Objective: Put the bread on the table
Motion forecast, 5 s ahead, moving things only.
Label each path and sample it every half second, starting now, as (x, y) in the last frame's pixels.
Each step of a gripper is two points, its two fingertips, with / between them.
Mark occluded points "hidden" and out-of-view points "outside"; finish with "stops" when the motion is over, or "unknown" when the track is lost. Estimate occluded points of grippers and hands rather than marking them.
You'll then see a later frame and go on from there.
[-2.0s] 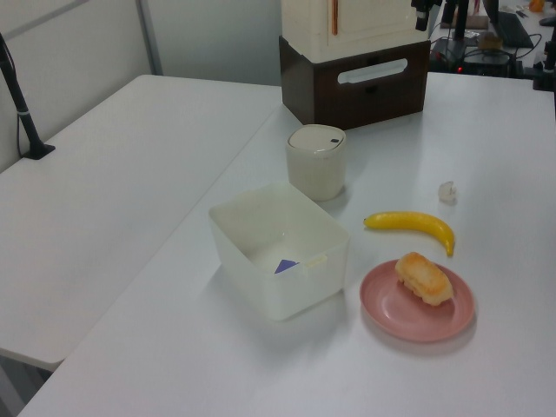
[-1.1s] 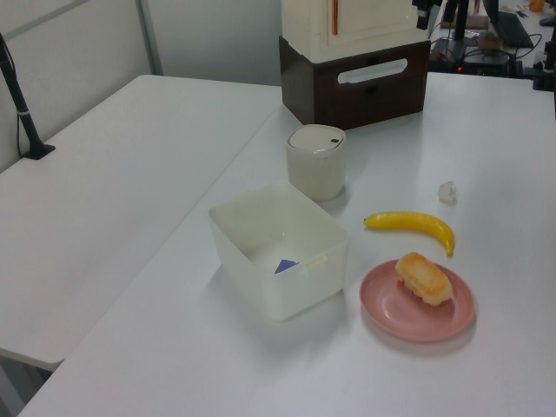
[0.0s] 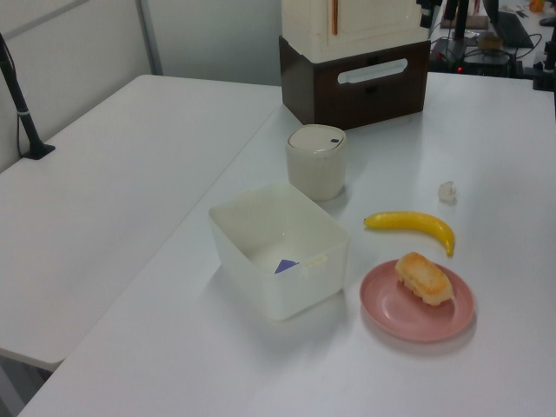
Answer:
golden bread roll: (424, 278) (424, 278) (424, 278) (424, 278) (424, 278) (424, 278) (425, 279) (422, 282) (414, 286) (413, 287) (408, 290)
pink plate: (418, 300) (418, 300) (418, 300) (418, 300) (418, 300) (418, 300) (418, 300) (415, 302) stops
gripper: (449, 20)/(426, 28) (449, 20)/(426, 28) (452, 18)/(428, 26) (445, 23)/(424, 32) (412, 80)/(400, 105) (411, 153)/(399, 188) (439, 210)/(432, 252) (439, 231)/(434, 273) (430, 226)/(423, 268) (430, 237)/(421, 281) (421, 268)/(414, 311)

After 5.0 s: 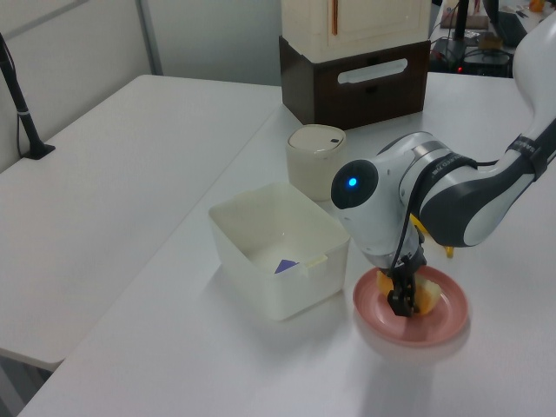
golden bread roll: (408, 290) (404, 291) (397, 282) (375, 202) (385, 163) (406, 159) (408, 143) (419, 155) (425, 159) stops
gripper: (421, 266)/(414, 310) (422, 285)/(419, 305) (417, 287)/(416, 293) (390, 207)/(388, 211) (400, 166)/(397, 169) (420, 162)/(417, 165) (425, 141)/(422, 144) (427, 131)/(411, 147) (429, 122)/(403, 145) (421, 63)/(390, 81) (448, 23)/(425, 39)

